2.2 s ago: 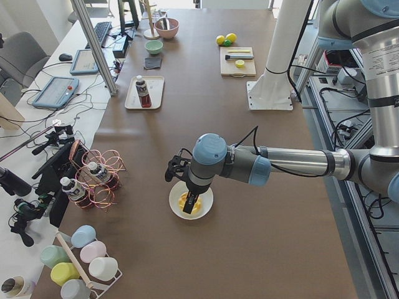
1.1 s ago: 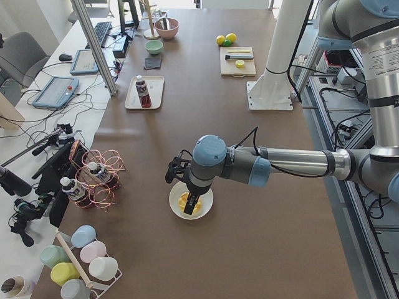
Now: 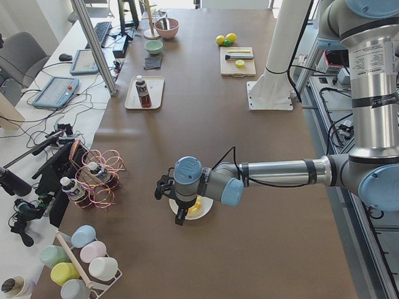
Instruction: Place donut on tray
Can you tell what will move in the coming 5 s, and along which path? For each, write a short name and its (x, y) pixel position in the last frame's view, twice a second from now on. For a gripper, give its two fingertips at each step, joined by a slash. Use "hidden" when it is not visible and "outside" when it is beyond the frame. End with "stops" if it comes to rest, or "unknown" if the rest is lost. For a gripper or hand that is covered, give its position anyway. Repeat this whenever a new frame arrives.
white round plate: (191, 199) (191, 199) (191, 200) (192, 201) (191, 197) (188, 175) (186, 150) (185, 119) (184, 89) (185, 74) (186, 71)
yellow glazed donut: (190, 203) (190, 203) hidden hidden hidden hidden hidden hidden (185, 78) (185, 76) (187, 74)
robot's left gripper: (181, 221)/(188, 203) (179, 227)/(185, 208) (184, 231)/(190, 213) (187, 228)/(190, 217) (187, 227)/(190, 219) (186, 207)/(186, 206) (181, 166)/(181, 165) (182, 125)/(182, 124) (189, 93)/(189, 92) (194, 81)/(194, 81) (195, 79)/(195, 79)
robot's right gripper: (196, 9)/(195, 5) (196, 10)/(195, 6) (197, 12)/(195, 7) (197, 12)/(195, 7) (197, 11)/(195, 7) (196, 11)/(195, 7) (196, 12)/(194, 8) (192, 21)/(192, 17) (189, 37)/(191, 34) (192, 51)/(195, 48) (195, 58)/(199, 55)

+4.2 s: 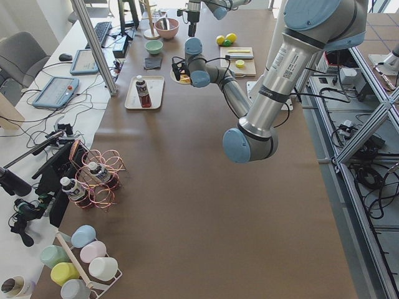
white round plate: (184, 75) (185, 73) (186, 70) (188, 67) (190, 68) (185, 68) (177, 67) (164, 71) (149, 76) (147, 79) (145, 81)
yellow glazed donut: (185, 78) (186, 75) (187, 73) (189, 70) (191, 74) (185, 74) (175, 74) (162, 76) (147, 80) (144, 82) (142, 85)
robot's left gripper: (193, 85)/(192, 84) (195, 81)/(195, 80) (196, 78)/(196, 78) (196, 78)/(196, 77) (197, 79)/(196, 76) (198, 87)/(193, 74) (194, 91)/(189, 78) (191, 99)/(186, 85) (188, 124)/(187, 109) (181, 156)/(187, 141) (179, 173)/(187, 157)
robot's right gripper: (190, 44)/(192, 41) (194, 55)/(197, 52) (197, 60)/(200, 58) (199, 60)/(200, 59) (200, 59)/(200, 59) (200, 59)/(200, 59) (191, 61)/(191, 61) (174, 67)/(175, 67) (160, 75)/(161, 75) (158, 77)/(159, 78) (157, 81)/(158, 82)

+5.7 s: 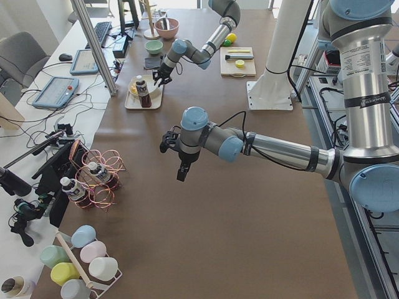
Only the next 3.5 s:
robot's left gripper: (182, 180)/(189, 163) (183, 181)/(190, 164) (184, 186)/(191, 168) (184, 193)/(193, 176) (187, 201)/(196, 182) (188, 203)/(196, 184) stops
robot's right gripper: (154, 84)/(157, 86) (152, 80)/(163, 81) (165, 66)/(174, 62) (182, 40)/(184, 35) (193, 21)/(193, 16) (199, 12)/(198, 6) stops

